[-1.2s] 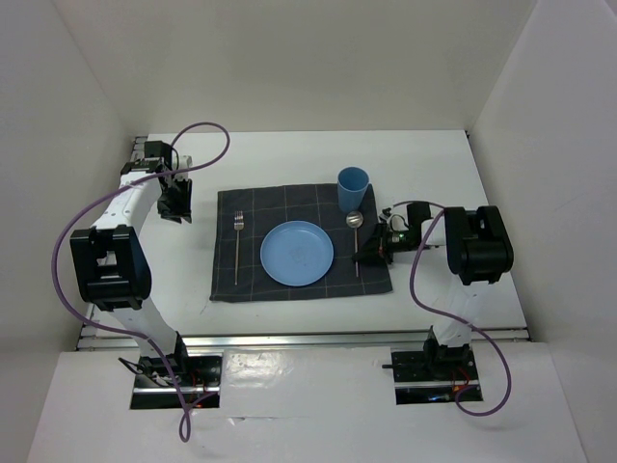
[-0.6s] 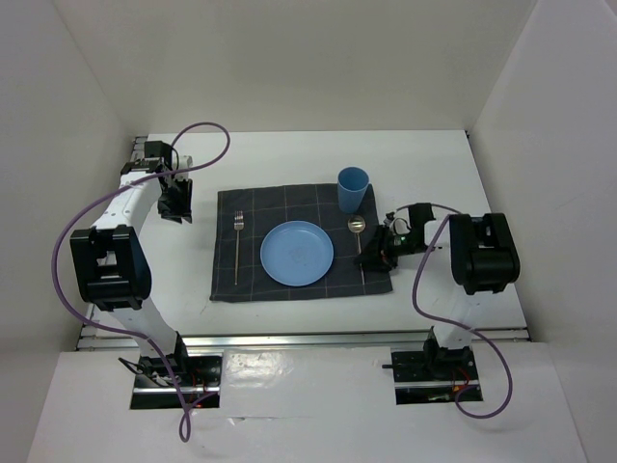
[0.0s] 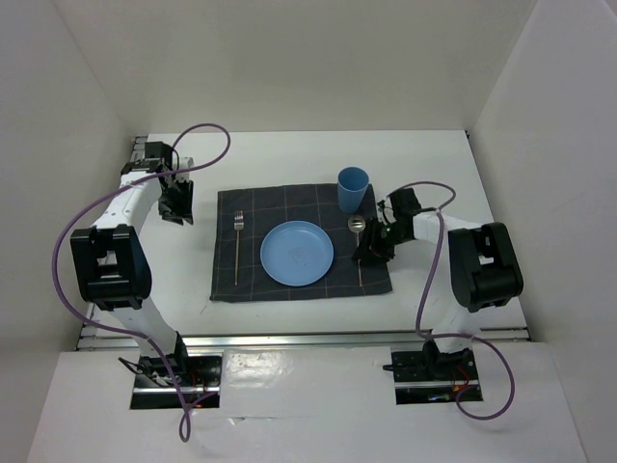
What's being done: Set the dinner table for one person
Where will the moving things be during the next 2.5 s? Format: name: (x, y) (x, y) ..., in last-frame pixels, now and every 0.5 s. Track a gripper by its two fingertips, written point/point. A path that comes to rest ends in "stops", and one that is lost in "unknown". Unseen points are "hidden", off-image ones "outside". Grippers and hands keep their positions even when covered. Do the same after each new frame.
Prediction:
robot's left gripper: (184, 222)/(192, 222) (184, 223)/(192, 223) (182, 223)/(190, 223) (184, 218)/(190, 219) (165, 242)/(173, 243) (155, 256)/(164, 257)
robot's right gripper: (353, 258)/(362, 262) (357, 254)/(363, 256) (379, 237)/(397, 244) (384, 254)/(406, 265) (404, 223)/(434, 240) (413, 239)/(444, 260)

